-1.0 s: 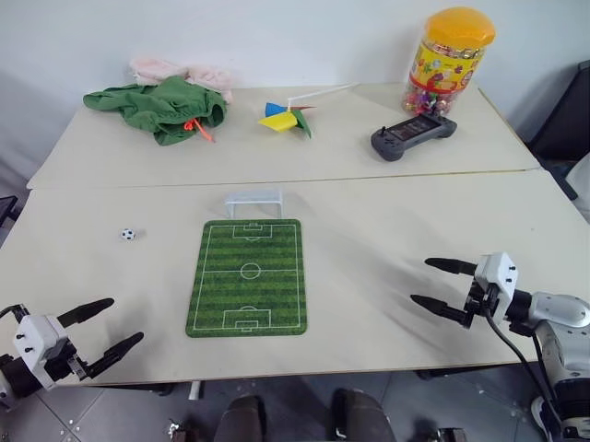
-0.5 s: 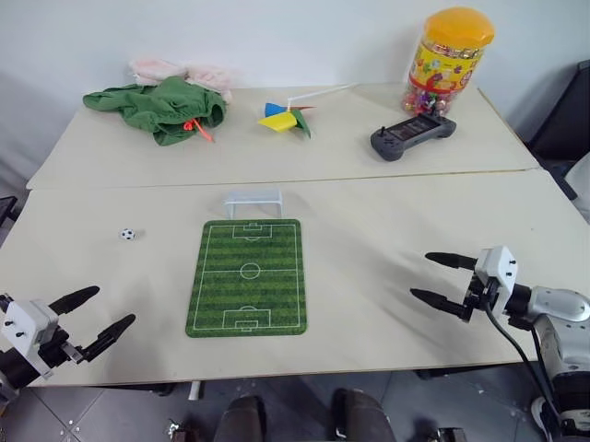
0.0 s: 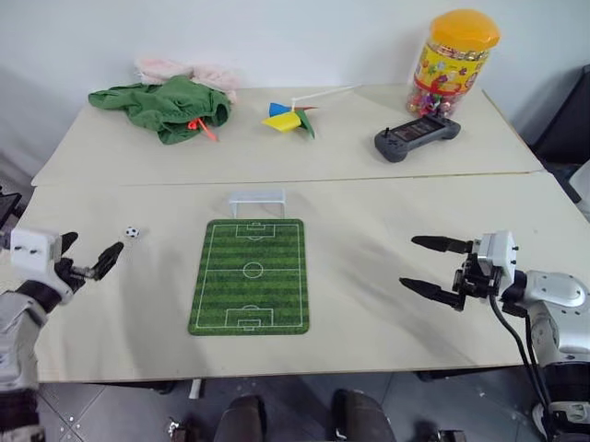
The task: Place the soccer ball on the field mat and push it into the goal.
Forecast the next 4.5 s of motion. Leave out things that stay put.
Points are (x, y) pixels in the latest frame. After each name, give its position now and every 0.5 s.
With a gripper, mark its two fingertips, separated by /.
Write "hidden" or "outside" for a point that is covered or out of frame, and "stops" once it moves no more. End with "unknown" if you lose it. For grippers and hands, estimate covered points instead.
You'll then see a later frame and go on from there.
small soccer ball: (132, 232) (130, 233) (135, 234) (195, 264) (252, 308) (246, 319) (248, 316) stops
left gripper: (77, 234)/(123, 243) (117, 227)/(155, 234) (145, 227)/(158, 232) (205, 256)/(213, 266) (264, 299)/(267, 316) (259, 309)/(262, 326) (261, 301)/(265, 329) (257, 287)/(264, 332) (250, 292)/(256, 327) (250, 321)/(251, 328)
right gripper: (411, 239)/(399, 280) (417, 248)/(403, 287) (426, 243)/(412, 283) (431, 249)/(421, 290) (413, 276)/(415, 325) (396, 289)/(400, 342) (399, 285)/(399, 334) (402, 283)/(401, 332) (410, 284)/(406, 332) (417, 279)/(408, 323)

